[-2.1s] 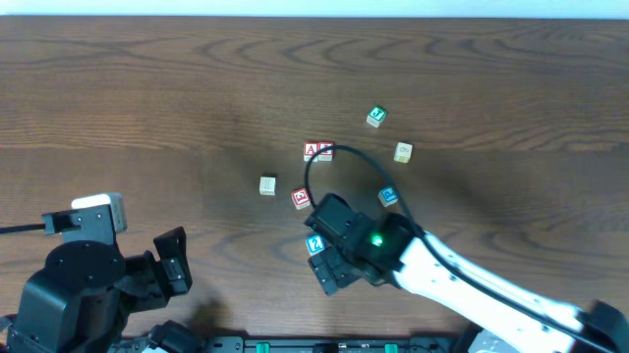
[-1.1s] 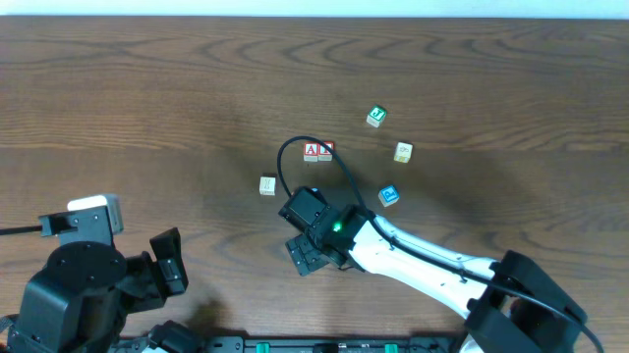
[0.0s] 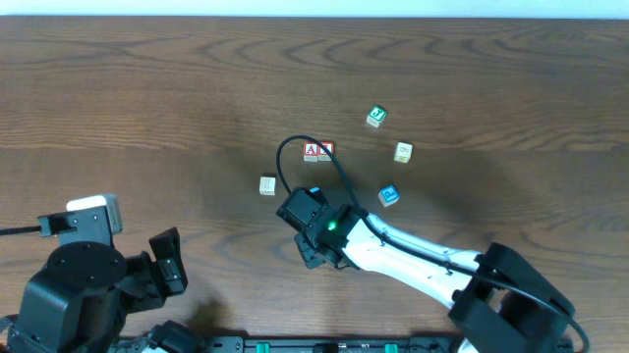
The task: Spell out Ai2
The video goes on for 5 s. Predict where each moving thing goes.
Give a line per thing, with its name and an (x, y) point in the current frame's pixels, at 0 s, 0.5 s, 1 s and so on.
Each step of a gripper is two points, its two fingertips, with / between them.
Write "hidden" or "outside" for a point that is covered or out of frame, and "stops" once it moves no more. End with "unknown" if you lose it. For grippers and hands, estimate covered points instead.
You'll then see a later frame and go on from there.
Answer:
right gripper: (313, 247)/(326, 237) (319, 240)/(333, 233) (321, 229)/(340, 223) (318, 217)/(345, 209) (312, 237)/(341, 228) (317, 237)/(342, 232) (322, 236)/(338, 234) (328, 211)/(344, 209) (340, 176)/(355, 175) (343, 159)/(359, 159) (338, 156)/(354, 156)

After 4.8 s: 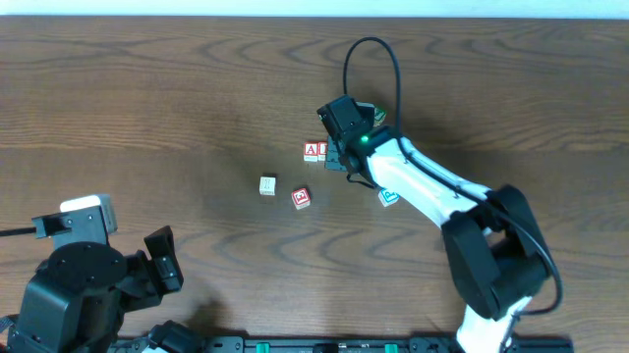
right gripper: (338, 157)/(354, 157) (338, 154)/(354, 155) (337, 153)/(353, 154) (336, 152)/(354, 153) (335, 145)/(355, 146) (345, 145)/(361, 148) (355, 146)/(365, 149) (357, 147)/(363, 150) (355, 150)/(361, 153) stops

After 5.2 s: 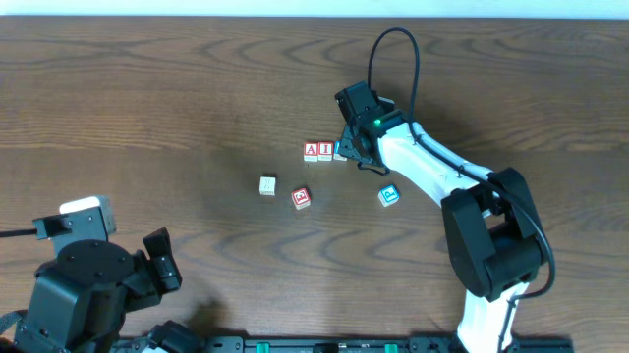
left gripper: (59, 246)/(165, 227) (59, 246)/(164, 227) (61, 234)/(169, 214) (65, 215)/(179, 196) outside outside (195, 204)/(254, 228) (206, 211)/(262, 232) (193, 218)/(249, 227) (177, 224)/(232, 217) (168, 232)/(218, 211)
right gripper: (350, 149)/(356, 152) (348, 149)/(354, 152) (363, 140)/(370, 142) (405, 161)/(424, 153) (453, 243)/(496, 215) (435, 276)/(487, 231) (356, 266)/(395, 217) (347, 269)/(383, 230) (352, 262)/(394, 233) (362, 247)/(410, 226) (378, 231)/(427, 217)

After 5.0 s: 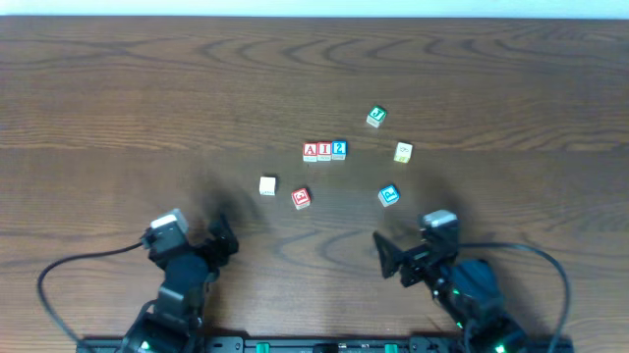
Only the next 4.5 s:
left gripper: (170, 231)/(221, 212) (132, 233)/(171, 201) (120, 235)/(154, 198) (120, 231)/(160, 199) (128, 218)/(182, 202) (135, 211)/(193, 204) (132, 212)/(190, 204) (126, 214)/(184, 204) stops
right gripper: (374, 232)/(424, 218) (421, 207)/(473, 204) (441, 198)/(494, 201) (443, 198)/(497, 199) (431, 204)/(488, 196) (426, 206)/(484, 195) (428, 206)/(486, 195) (432, 205)/(491, 194) stops

